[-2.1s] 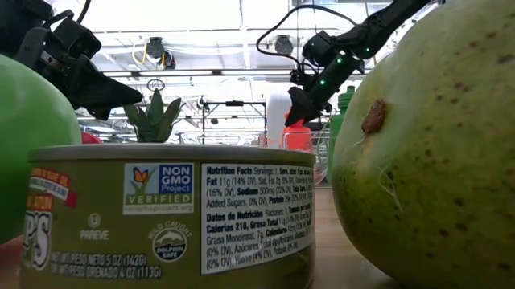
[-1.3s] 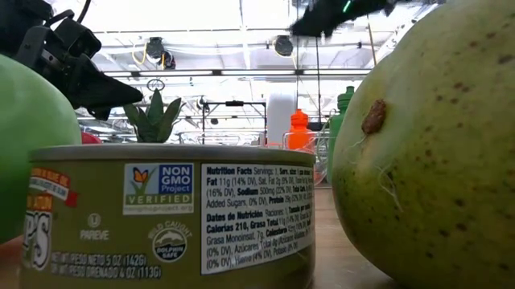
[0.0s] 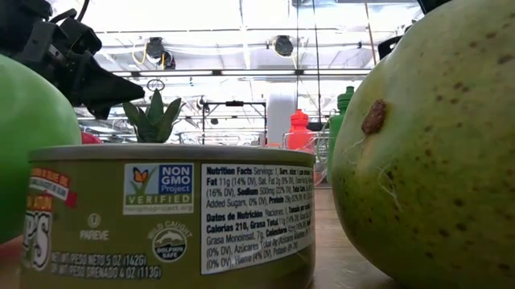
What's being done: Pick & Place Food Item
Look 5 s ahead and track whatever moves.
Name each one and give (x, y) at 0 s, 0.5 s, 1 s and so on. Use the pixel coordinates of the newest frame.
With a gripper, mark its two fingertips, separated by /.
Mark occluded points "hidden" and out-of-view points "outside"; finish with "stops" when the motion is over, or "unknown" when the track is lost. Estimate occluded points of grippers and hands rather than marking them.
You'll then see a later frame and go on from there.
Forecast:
orange bottle: (299, 147) (299, 147) (299, 147) (299, 147) (299, 147) (298, 147) (304, 146) (311, 144) (318, 143) (320, 145) (320, 147)
clear plastic bin: (323, 160) (323, 160) (323, 160) (323, 160) (323, 160) (324, 160) (330, 158) (337, 155) (344, 153) (348, 155) (350, 158)
robot's right gripper: (397, 52)/(397, 52) (339, 87)/(338, 87) (297, 117)/(293, 110) (302, 135)/(299, 126) (300, 158)/(297, 149) (305, 159)/(304, 154) (314, 163)/(314, 161) (317, 165)/(317, 164) (318, 149)/(318, 149) (335, 157)/(334, 156) (332, 157)/(331, 155)

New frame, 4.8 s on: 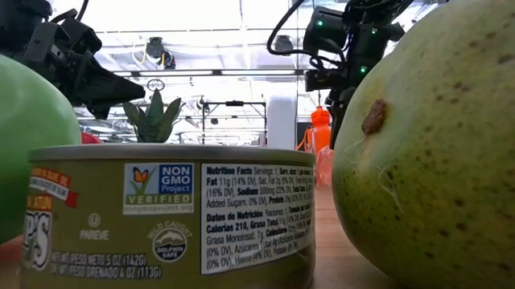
red bell pepper: (69, 181) (69, 181) (69, 181) (69, 181) (69, 181) (69, 181) (69, 181) (71, 179) (78, 175) (81, 173) (87, 152)
robot's left gripper: (146, 91)/(144, 88) (146, 91)/(144, 88) (146, 91)/(144, 89) (147, 89)/(145, 86) (152, 32)/(151, 27) (48, 67)/(43, 57) (48, 97)/(30, 35) (44, 133)/(31, 110) (69, 152)/(59, 145) (68, 193)/(33, 203) (62, 202)/(18, 210)
robot's right gripper: (334, 157)/(333, 156) (322, 139)/(319, 137) outside outside (457, 11)/(456, 11) (458, 17)/(457, 17) (457, 17)/(457, 18) (456, 22)/(455, 22) (452, 31)/(452, 31) stops

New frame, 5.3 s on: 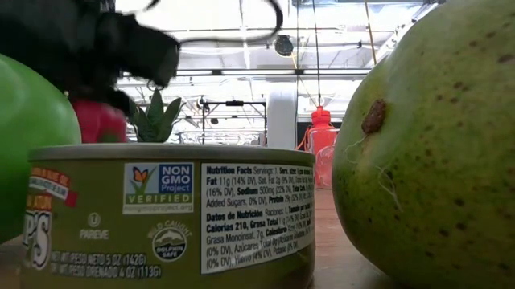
red bell pepper: (90, 141) hidden (109, 0) (111, 12) (169, 16) (219, 78) (231, 142) (233, 155) (242, 163) stops
robot's left gripper: (70, 182)/(20, 181) outside outside (136, 28)/outside (186, 14)/outside (229, 100)/(241, 94) (229, 158)/(241, 158) (228, 156)/(241, 157) (222, 83)/(233, 74) outside (257, 75)/(253, 53)
robot's right gripper: (450, 33)/(450, 33) (450, 31)/(450, 32) (450, 32)/(450, 32) (428, 44)/(427, 44) (421, 31)/(421, 31) (418, 35)/(418, 36) (414, 51)/(413, 52) (411, 52)/(410, 52) (411, 52)/(410, 52) (410, 50)/(410, 50) (408, 46)/(408, 47)

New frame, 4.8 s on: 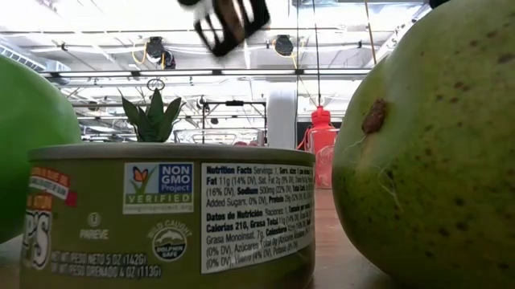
green tuna can: (171, 223) (171, 222) (264, 194) (288, 187) (289, 187) (289, 187) (289, 187) (289, 187) (288, 186) (288, 186) (293, 185)
robot's left gripper: outside (215, 166)/(213, 154) (264, 186)/(267, 184) (290, 123)/(291, 119) (219, 19)/(218, 15) (195, 54)/(194, 50) (199, 60)/(199, 56) (199, 57)/(199, 52) (198, 56)/(198, 52) (199, 51)/(199, 46) (220, 66)/(218, 62)
robot's right gripper: (409, 49)/(409, 49) (409, 46)/(408, 46) (408, 41)/(408, 41) (408, 44)/(408, 44) (389, 15)/(389, 15) (315, 77)/(315, 77) (306, 156)/(304, 154) (326, 185)/(310, 171) (324, 202)/(315, 193) (310, 204)/(310, 204) (304, 190)/(304, 190)

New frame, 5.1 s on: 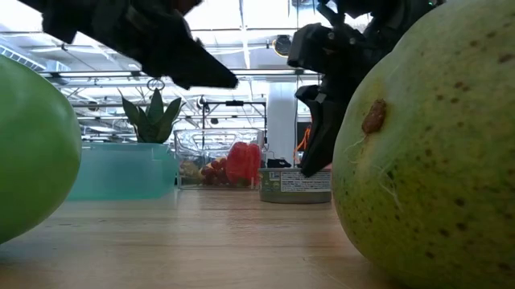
green tuna can: (295, 185) (291, 180) (282, 171) (277, 157) (268, 137) (196, 75) (91, 95) (84, 137) hidden hidden hidden
robot's left gripper: (239, 83)/(235, 78) (266, 114)/(251, 114) (269, 147)/(259, 165) (283, 144)/(283, 174) (285, 147)/(286, 157) (196, 39)/(197, 41) (75, 103)/(71, 105) (76, 135)/(73, 141) (69, 166)/(63, 180) (76, 146)/(69, 158) (115, 90)/(112, 81)
robot's right gripper: (305, 190)/(305, 190) (295, 170)/(295, 170) (279, 162)/(279, 162) (273, 137)/(273, 137) (277, 136)/(275, 137) (342, 46)/(328, 58) (378, 31)/(366, 43) (378, 30)/(367, 40) (382, 30)/(371, 41) stops

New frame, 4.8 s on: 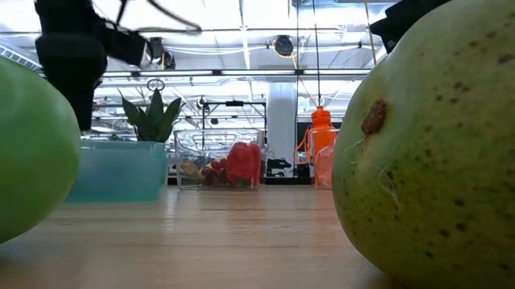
robot's left gripper: (83, 130)/(80, 134) (134, 36)/(129, 28) (175, 64)/(172, 60) (174, 63)/(172, 59) (173, 69)/(171, 65) (172, 66)/(169, 61) (166, 60)/(162, 55) stops
robot's right gripper: (383, 30)/(371, 40) (382, 32)/(372, 39) (384, 38)/(374, 44) (388, 49)/(377, 53) (455, 15)/(411, 39) outside/(435, 52) outside/(414, 92) outside/(414, 160) outside/(400, 192) outside/(375, 176) outside/(380, 185)

